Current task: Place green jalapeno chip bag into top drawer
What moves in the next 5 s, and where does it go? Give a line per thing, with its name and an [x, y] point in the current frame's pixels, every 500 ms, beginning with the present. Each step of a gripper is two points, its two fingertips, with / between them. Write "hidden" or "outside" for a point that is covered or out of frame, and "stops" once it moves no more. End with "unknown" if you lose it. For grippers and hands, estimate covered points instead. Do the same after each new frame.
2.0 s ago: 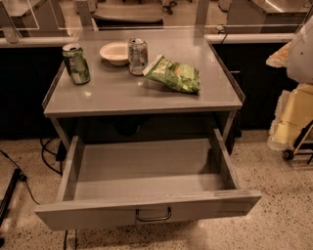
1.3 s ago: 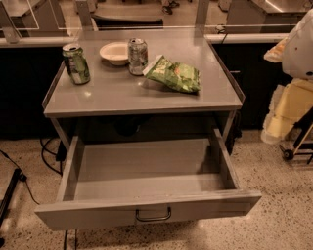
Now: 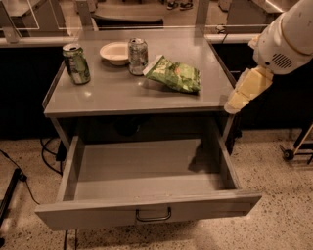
robot gripper with yellow fingers: [229, 111]/[249, 44] [220, 109]/[240, 46] [213, 105]/[234, 46] [205, 100]/[229, 45] [198, 94]/[224, 43] [185, 91]/[212, 43] [179, 91]/[204, 45] [174, 91]/[198, 48] [170, 93]/[193, 51] [166, 95]/[189, 54] [165, 97]/[187, 58]

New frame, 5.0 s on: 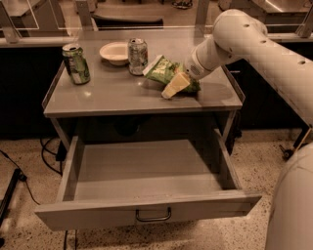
green jalapeno chip bag: [173, 75] [175, 75] [174, 74] [179, 71] [186, 76] [188, 84] [190, 93] [191, 121] [187, 134] [182, 147] [178, 153]
robot gripper with yellow fingers: [165, 97]/[187, 58] [168, 89]/[181, 65] [172, 81]/[177, 71] [178, 77]/[182, 67] [188, 83]/[192, 70] [191, 92]/[194, 78] [194, 101]/[197, 87] [194, 128]/[196, 114] [190, 140]/[192, 127] [185, 152]/[187, 140] [180, 158]/[182, 147]

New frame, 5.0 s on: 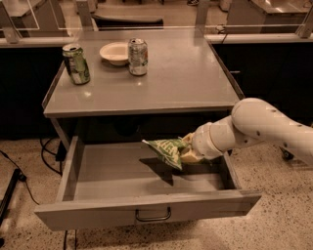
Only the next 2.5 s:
green jalapeno chip bag: [178, 153] [172, 152] [163, 151] [155, 153] [152, 155] [152, 156]
robot gripper with yellow fingers: [180, 158]/[182, 147] [175, 157]/[177, 147] [166, 155]/[168, 145] [159, 158]/[161, 147] [157, 159]/[158, 146] [157, 160]/[157, 144]

